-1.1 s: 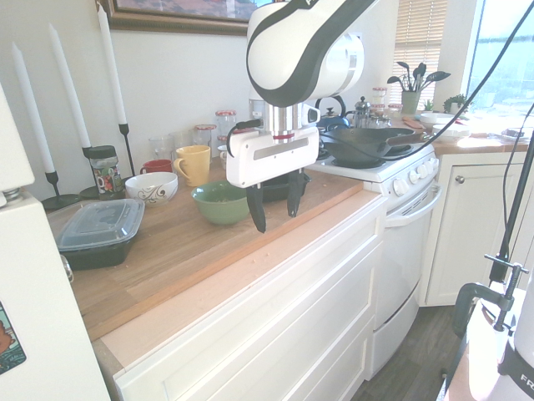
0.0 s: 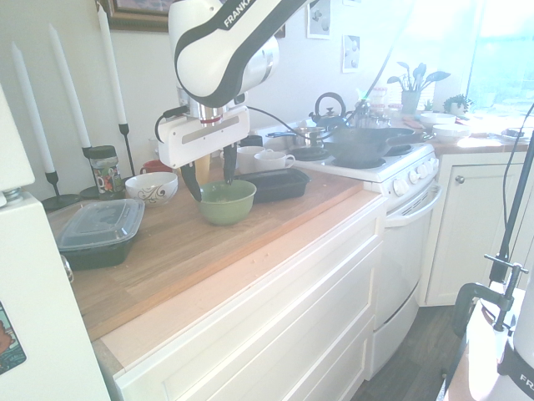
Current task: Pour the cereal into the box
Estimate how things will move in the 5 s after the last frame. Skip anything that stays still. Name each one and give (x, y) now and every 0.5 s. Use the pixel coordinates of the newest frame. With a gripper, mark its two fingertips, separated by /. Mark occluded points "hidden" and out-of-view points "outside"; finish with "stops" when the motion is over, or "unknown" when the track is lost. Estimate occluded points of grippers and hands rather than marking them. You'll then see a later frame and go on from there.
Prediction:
green bowl: (224, 202) (224, 202) (223, 202) (223, 202) (224, 201) (226, 200) (221, 197) (219, 172) (234, 152) (250, 151) (261, 156)
cereal pieces: (222, 201) (222, 201) (222, 201) (222, 201) hidden hidden hidden hidden hidden hidden (278, 185)
robot gripper: (199, 200)/(229, 185) (185, 212)/(215, 197) (184, 219)/(211, 205) (191, 223)/(214, 209) (197, 220)/(211, 206) (199, 216)/(211, 203) (194, 205)/(205, 190) (191, 175)/(203, 163) (207, 152)/(221, 141) (226, 144)/(242, 136) (240, 142)/(258, 139)

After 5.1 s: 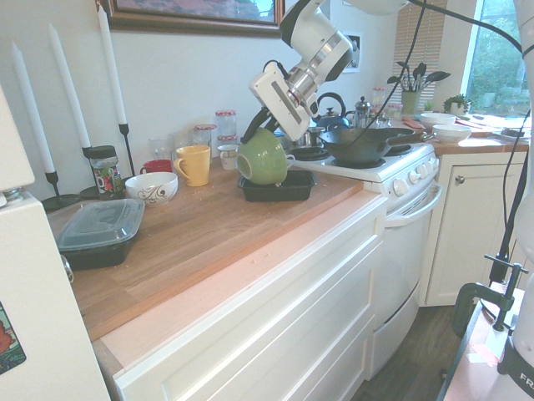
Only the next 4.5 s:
green bowl: (263, 157) (262, 156) (258, 152) (258, 150) (245, 146) (225, 138) (217, 159) (211, 174) (206, 190) (203, 199)
robot gripper: (243, 142)/(261, 140) (245, 140)/(264, 138) (243, 132)/(261, 132) (244, 129)/(262, 130) (227, 130)/(245, 128) (200, 131)/(217, 124) (189, 165)/(200, 150) (186, 184)/(196, 170) (183, 204)/(191, 189) (182, 216)/(189, 200)

